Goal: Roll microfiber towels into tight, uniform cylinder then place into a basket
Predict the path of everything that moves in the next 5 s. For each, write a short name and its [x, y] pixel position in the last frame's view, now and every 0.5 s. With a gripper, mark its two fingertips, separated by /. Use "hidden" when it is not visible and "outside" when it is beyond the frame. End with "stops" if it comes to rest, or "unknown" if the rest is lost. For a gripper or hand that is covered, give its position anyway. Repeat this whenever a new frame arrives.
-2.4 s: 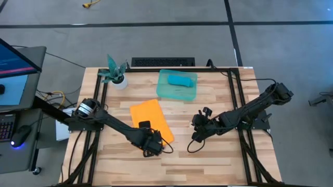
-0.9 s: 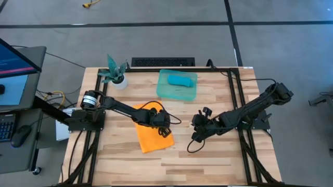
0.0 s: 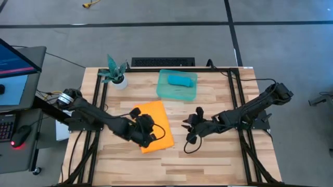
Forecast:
orange microfiber towel: [153, 126] [153, 126] [155, 127] [160, 130] [165, 134] stops
robot's left gripper: [152, 118]/[155, 123] [145, 116]/[148, 120] [145, 116]/[148, 120] [145, 116]/[148, 120] [145, 116]/[148, 121] [150, 122]/[152, 127] [154, 147]/[154, 153] [159, 161]/[158, 168] [159, 160]/[159, 166] [159, 162]/[158, 167] [158, 158]/[157, 164]
robot's right gripper: [181, 125]/[183, 121] [169, 128]/[170, 123] [163, 134]/[163, 130] [173, 135]/[174, 131] [181, 143]/[181, 138] [189, 138]/[189, 133] [190, 149]/[189, 144] [188, 159]/[187, 154] [190, 162]/[189, 157] [189, 162]/[187, 156] [184, 159]/[182, 151]

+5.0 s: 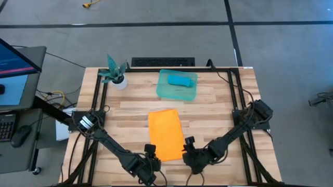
orange microfiber towel: [167, 135] [167, 135] [167, 135] [166, 135] [171, 141] [174, 146] [176, 145] [178, 141] stops
robot's left gripper: [158, 158]/[157, 164] [155, 156]/[155, 161] [157, 154]/[157, 159] [158, 157]/[158, 157] [158, 158]/[158, 158] [158, 162]/[158, 162] [163, 147]/[163, 147] [164, 135]/[164, 135] [164, 137]/[164, 137] [163, 137]/[164, 139] [164, 135]/[165, 140]
robot's right gripper: [184, 159]/[182, 151] [182, 157]/[181, 149] [181, 154]/[180, 150] [180, 153]/[180, 152] [183, 160]/[182, 160] [187, 172]/[187, 172] [190, 157]/[190, 156] [190, 143]/[190, 142] stops

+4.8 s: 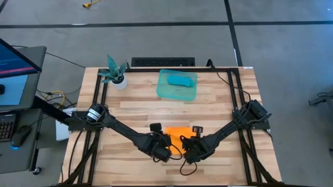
robot's left gripper: [163, 135]/[164, 140] [171, 142]/[171, 148] [171, 140]/[171, 145] [170, 139]/[170, 144] [171, 140]/[171, 145] [167, 139]/[167, 144] [168, 133]/[168, 138] [165, 134]/[166, 139] [165, 149]/[164, 154] [170, 151]/[169, 156] [163, 145]/[163, 150]
robot's right gripper: [191, 141]/[191, 141] [191, 141]/[191, 140] [191, 144]/[192, 140] [195, 146]/[195, 140] [190, 149]/[190, 143] [192, 137]/[192, 132] [195, 138]/[195, 133] [200, 141]/[200, 136] [202, 155]/[202, 149] [202, 159]/[204, 154] [198, 157]/[199, 150]

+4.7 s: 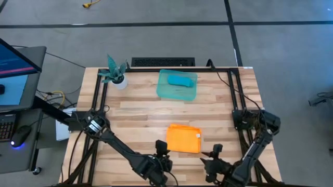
robot's left gripper: [170, 151]/[169, 156] [155, 138]/[156, 142] [151, 137]/[152, 141] [167, 152]/[167, 157] [163, 160]/[161, 165] [160, 150]/[158, 155] [162, 149]/[161, 155] [170, 154]/[169, 160] [173, 150]/[172, 155] [172, 146]/[171, 151] [171, 146]/[171, 151]
robot's right gripper: [200, 158]/[202, 152] [196, 155]/[198, 149] [197, 156]/[199, 149] [197, 153]/[199, 146] [197, 154]/[199, 147] [197, 154]/[199, 147] [197, 153]/[199, 146] [195, 158]/[196, 151] [195, 155]/[196, 148] [196, 153]/[196, 146] [196, 151]/[197, 147]

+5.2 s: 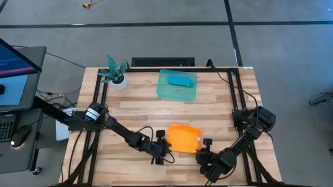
orange microfiber towel: [184, 139] [184, 139] [183, 140] [182, 144] [183, 149] [185, 142] [185, 139] [183, 135] [182, 133] stops
robot's left gripper: [171, 145]/[171, 150] [170, 145]/[170, 150] [170, 147]/[170, 150] [169, 154]/[169, 155] [169, 157]/[169, 157] [168, 147]/[169, 147] [168, 140]/[168, 140] [166, 136]/[167, 137] stops
robot's right gripper: [196, 151]/[197, 150] [195, 154]/[195, 154] [194, 154]/[194, 154] [195, 157]/[195, 157] [195, 165]/[195, 165] [194, 160]/[194, 160] [193, 158]/[193, 157] [193, 158]/[193, 156] [188, 156]/[189, 152] [185, 149]/[185, 146] [187, 138]/[188, 136]

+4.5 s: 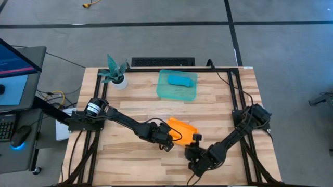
robot's left gripper: [166, 136]/[167, 137] [166, 136]/[167, 137] [167, 136]/[167, 136] [167, 136]/[167, 136] [166, 133]/[168, 136] [167, 133]/[169, 137] [172, 143]/[172, 147] [171, 134]/[172, 138] [170, 132]/[171, 136] [168, 140]/[169, 143] [168, 145]/[169, 148]
robot's right gripper: [185, 149]/[185, 146] [187, 138]/[188, 136] [187, 137]/[188, 135] [188, 136]/[189, 134] [188, 136]/[189, 134] [189, 136]/[190, 134] [189, 137]/[190, 135] [189, 137]/[190, 135] [189, 137]/[190, 136] [190, 140]/[191, 138] [190, 140]/[192, 137]

